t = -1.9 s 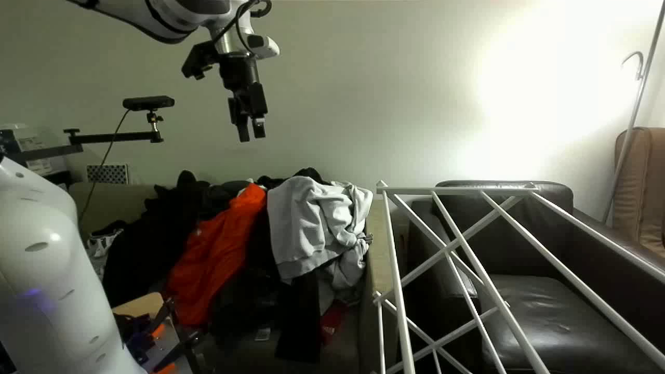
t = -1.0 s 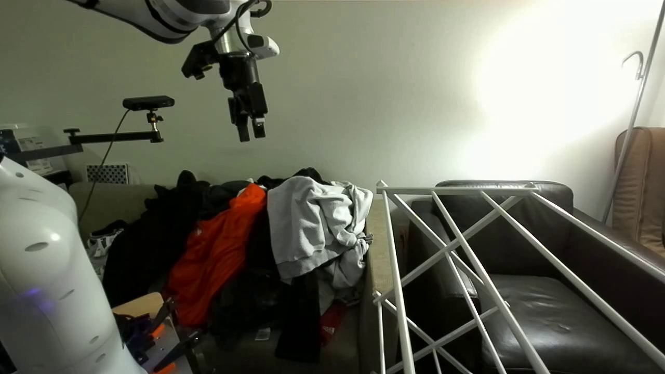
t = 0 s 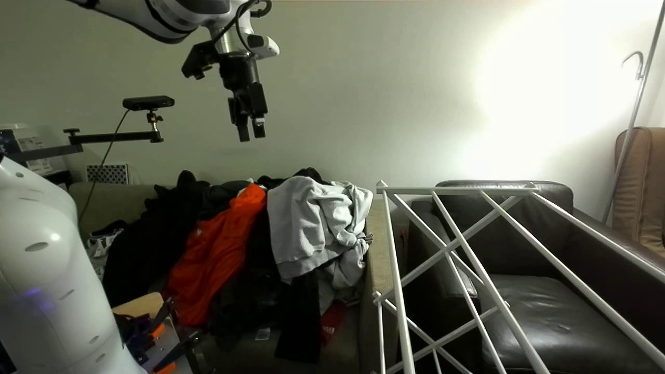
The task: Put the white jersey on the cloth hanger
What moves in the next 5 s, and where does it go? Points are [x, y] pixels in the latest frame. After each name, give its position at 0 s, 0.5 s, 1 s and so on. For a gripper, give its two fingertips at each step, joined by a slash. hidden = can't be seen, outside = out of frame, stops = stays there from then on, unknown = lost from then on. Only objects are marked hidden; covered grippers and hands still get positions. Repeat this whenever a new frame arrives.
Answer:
gripper: [260, 138]/[247, 142] [260, 138]/[247, 142] [261, 140]/[247, 144] [268, 147]/[251, 149] [276, 149]/[256, 150] [294, 155]/[273, 154] [300, 161]/[279, 160] [305, 167]/[284, 166] [316, 173]/[294, 174] [316, 179]/[292, 180] [312, 184]/[288, 184]

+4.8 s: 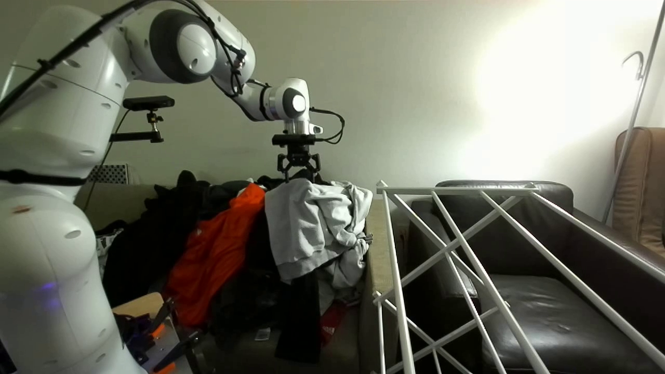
light grey jersey: [317, 224] [317, 225] [317, 226] [317, 227] [317, 227] [318, 221] [322, 215] [326, 209] [329, 201] [334, 192] [341, 187]
gripper: [312, 183]/[289, 183] [312, 186]/[289, 185] [307, 190]/[293, 189] [300, 192]/[297, 192] [299, 191]/[297, 191] [303, 176]/[301, 176] [305, 166]/[302, 166] [310, 155]/[307, 155] [315, 142]/[312, 142] [326, 130]/[323, 130] [339, 124]/[336, 124]

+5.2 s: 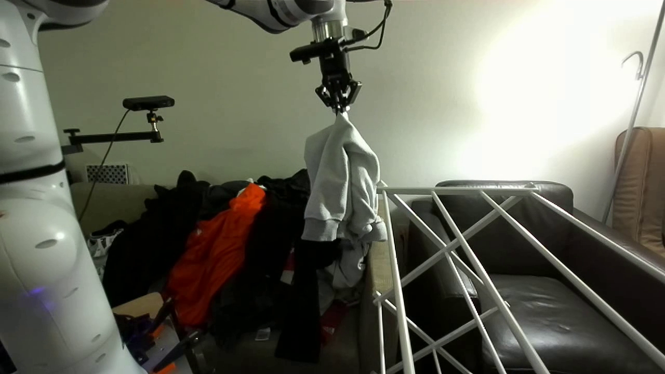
light grey jersey: [344, 185] [348, 177] [353, 169] [355, 164] [355, 157] [355, 149] [355, 142] [359, 135] stops
gripper: [344, 122]/[341, 123] [353, 110]/[350, 110] [357, 93]/[354, 93] [361, 83]/[359, 84] [361, 68]/[359, 68] [359, 57]/[357, 58] [360, 44]/[358, 45] [363, 27]/[361, 28] [366, 17]/[363, 18] [364, 12]/[362, 13] [366, 18]/[363, 19]

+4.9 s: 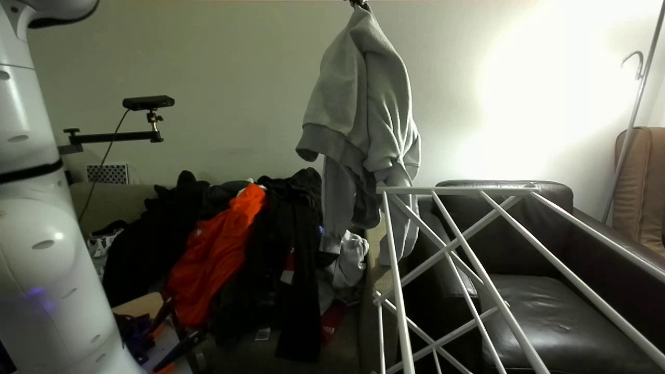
light grey jersey: [362, 130] [362, 130] [369, 125] [380, 120] [396, 115] [414, 112] [418, 108] [425, 104] [423, 105] [409, 107] [401, 111]
gripper: [366, 18]/[363, 19] [366, 18]/[363, 19] [372, 16]/[370, 17] outside outside outside outside outside outside outside outside

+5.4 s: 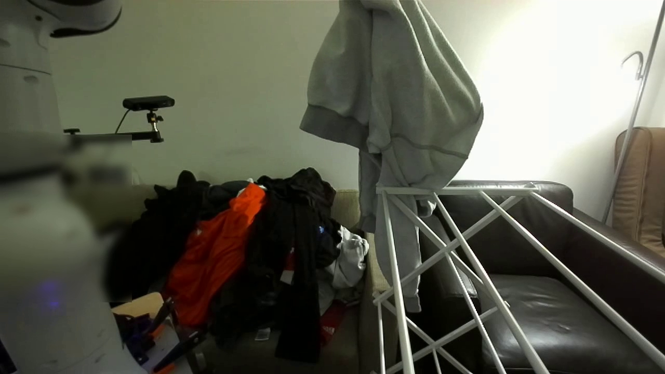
light grey jersey: [395, 114] [378, 117] [372, 123] [375, 125] [377, 128] stops
gripper: outside outside outside outside outside outside outside stops

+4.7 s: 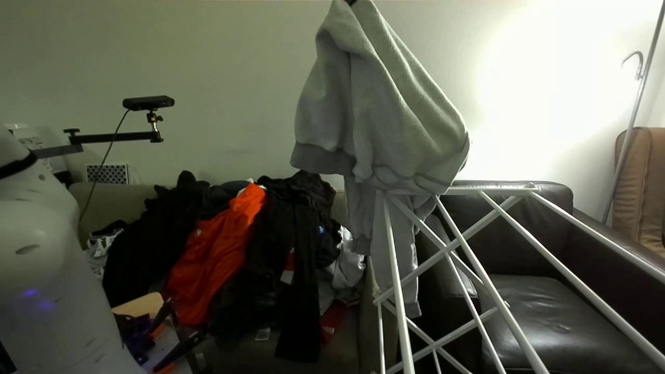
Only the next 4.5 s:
light grey jersey: [379, 131] [380, 132] [381, 133] [384, 135] [399, 146] [409, 151] [420, 153] [438, 152] [461, 149] [482, 146]
gripper: [355, 1]/[357, 3] [358, 3]/[359, 4] [360, 2]/[362, 4] [362, 3]/[364, 4] [412, 23]/[413, 23] [427, 30]/[428, 30] [451, 31]/[452, 32] [484, 32]/[484, 33] [516, 22]/[514, 23] [528, 10]/[525, 11]

